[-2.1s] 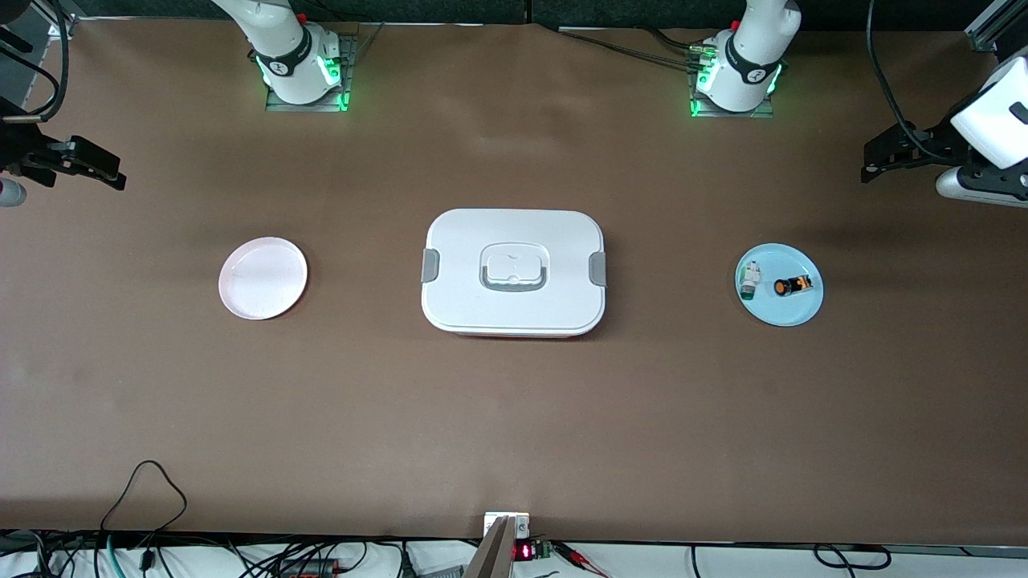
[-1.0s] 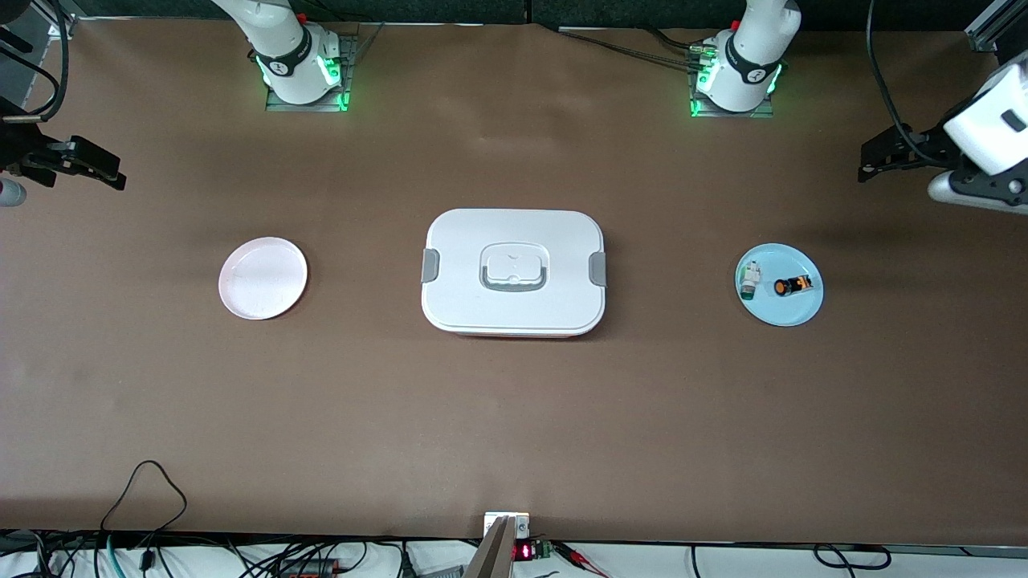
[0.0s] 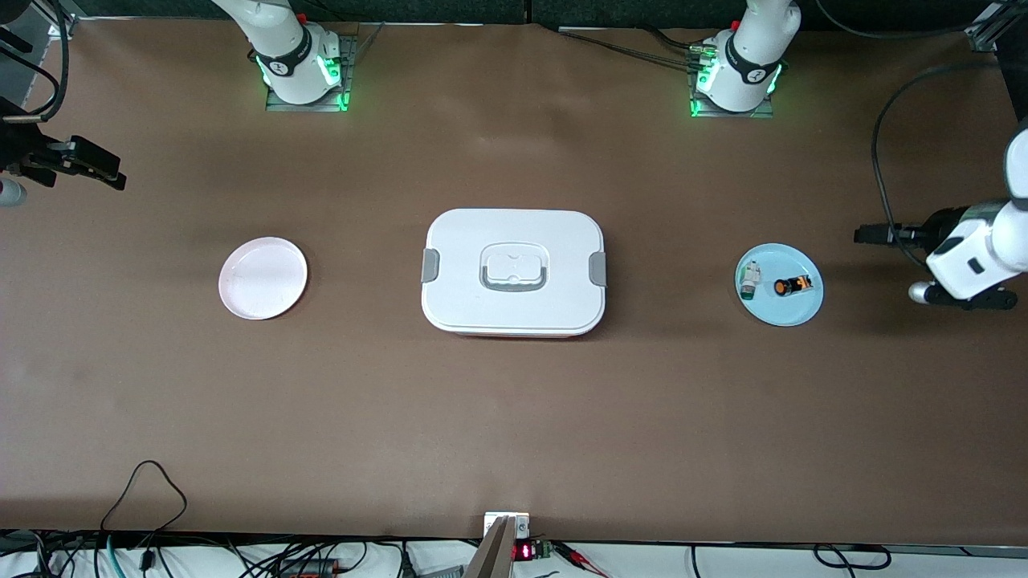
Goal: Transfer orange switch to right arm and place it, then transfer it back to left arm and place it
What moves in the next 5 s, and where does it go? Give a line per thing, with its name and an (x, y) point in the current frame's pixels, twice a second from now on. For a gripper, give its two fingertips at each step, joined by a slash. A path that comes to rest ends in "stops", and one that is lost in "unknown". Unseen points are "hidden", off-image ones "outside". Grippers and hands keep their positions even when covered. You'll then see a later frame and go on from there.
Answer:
orange and black switch: (792, 286) (792, 286) (792, 286) (792, 286) (792, 286) (791, 286) (789, 282) (777, 258) (739, 202) (667, 148) (576, 115)
robot's left gripper: (857, 237)/(908, 241) (837, 261)/(883, 260) (805, 278)/(846, 276) (787, 282)/(825, 279) (778, 287)/(815, 283) (773, 285)/(806, 281) (773, 282)/(800, 282) (766, 261)/(793, 264) (728, 205)/(757, 200) (667, 128)/(697, 109) (574, 125)/(598, 86)
robot's right gripper: (54, 180)/(119, 184) (54, 180)/(119, 184) (54, 180)/(119, 184) (53, 180)/(118, 184) (54, 180)/(119, 184) (54, 180)/(119, 184) (54, 180)/(119, 184) (56, 181)/(121, 184) (67, 182)/(133, 182) (119, 179)/(175, 172) (204, 182)/(235, 164)

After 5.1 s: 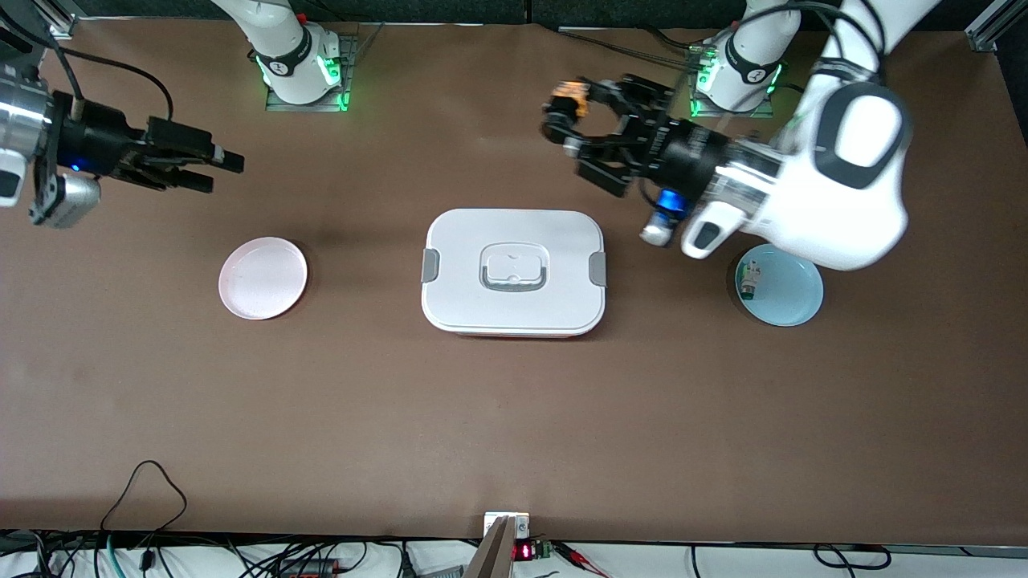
orange and black switch: (564, 111) (469, 134) (465, 141) stops
robot's left gripper: (549, 126)/(573, 85) (452, 159)/(472, 107) (452, 172)/(471, 118) stops
robot's right gripper: (214, 186)/(242, 167) (273, 187)/(275, 163) (323, 194)/(308, 160) (382, 186)/(363, 149) (430, 166)/(415, 137) (464, 147)/(451, 124) (466, 155)/(451, 135) (465, 166)/(451, 150) (479, 158)/(469, 143) (482, 157)/(477, 148) (481, 157)/(477, 148)

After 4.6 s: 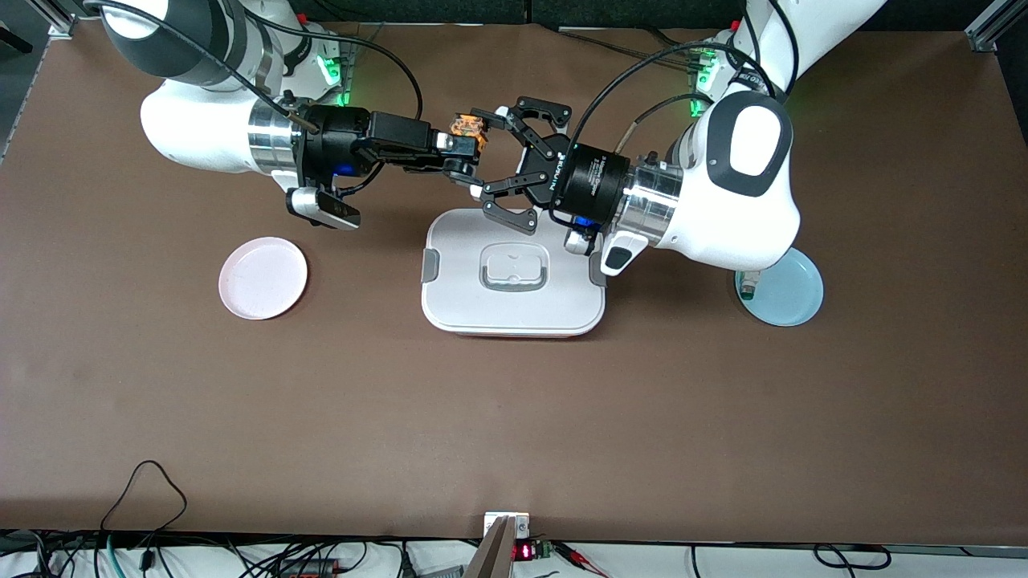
orange and black switch: (464, 144) (464, 144) (462, 145) (460, 147) (449, 153) (414, 166) (372, 174) (337, 186) (304, 199) (271, 213) (255, 231)
robot's left gripper: (452, 172)/(470, 117) (452, 172)/(470, 117) (452, 172)/(470, 117) (455, 186)/(479, 113) (459, 189)/(482, 116) (475, 147)/(511, 92) (502, 94)/(551, 76) (540, 93)/(595, 91) (652, 121)/(710, 132) (787, 159)/(847, 180) (835, 176)/(903, 192)
robot's right gripper: (482, 157)/(477, 148) (481, 157)/(477, 148) (481, 157)/(477, 148) (478, 159)/(474, 150) (464, 169)/(458, 159) (431, 176)/(425, 166) (387, 181)/(386, 171) (342, 191)/(349, 181) (311, 201)/(321, 190) (269, 218)/(280, 203) (230, 244)/(241, 229)

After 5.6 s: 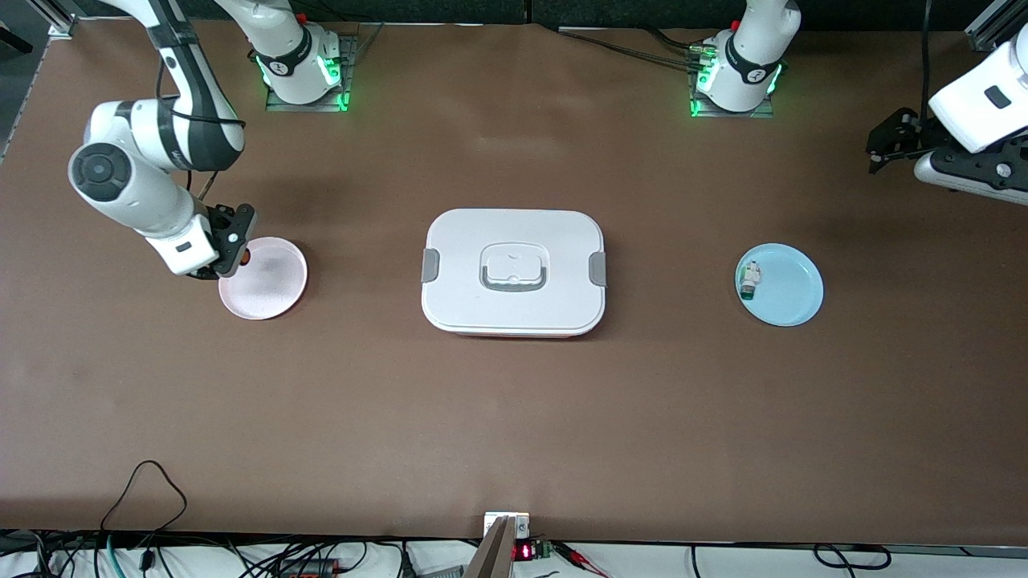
orange and black switch: (236, 252) (246, 260) (256, 266) (261, 269) stops
robot's left gripper: (873, 170)/(947, 187) (918, 178)/(990, 199) (898, 185)/(967, 200) (890, 185)/(960, 200) (888, 188)/(957, 202) (888, 187)/(957, 201) (882, 179)/(950, 194) stops
robot's right gripper: (228, 265)/(235, 249) (241, 272)/(246, 257) (252, 283)/(256, 268) (256, 283)/(260, 268) (260, 283)/(264, 268) (257, 290)/(265, 259) (235, 293)/(254, 254) (234, 276)/(269, 242) (199, 232)/(250, 219) (139, 206)/(202, 198) (92, 216)/(158, 221)

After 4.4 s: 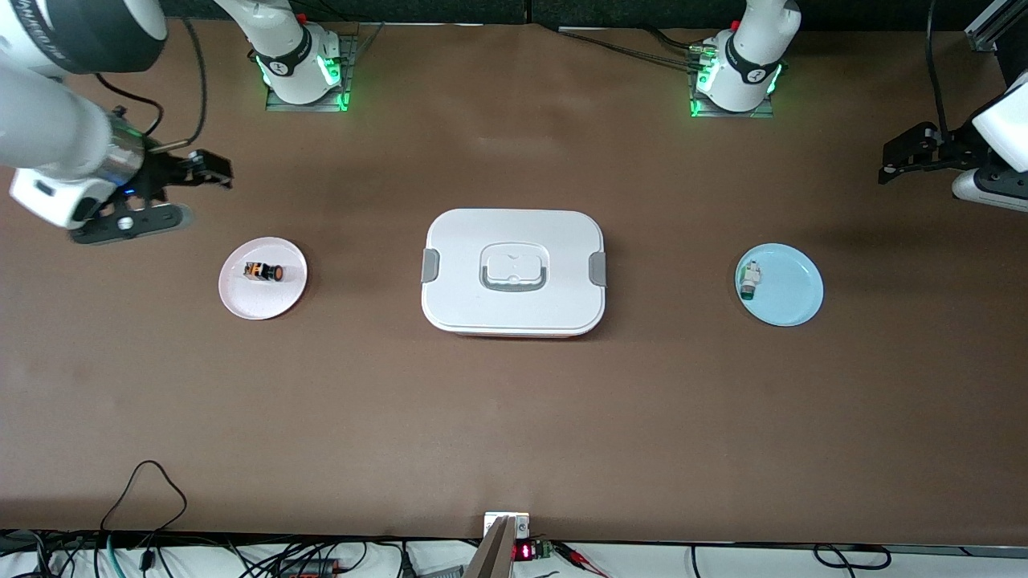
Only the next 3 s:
robot's right gripper: (162, 196)/(222, 185) (91, 217)/(159, 220) (85, 215)/(146, 224) (100, 219)/(161, 225) (92, 208)/(154, 213) (78, 210)/(143, 215) (74, 210)/(135, 215)

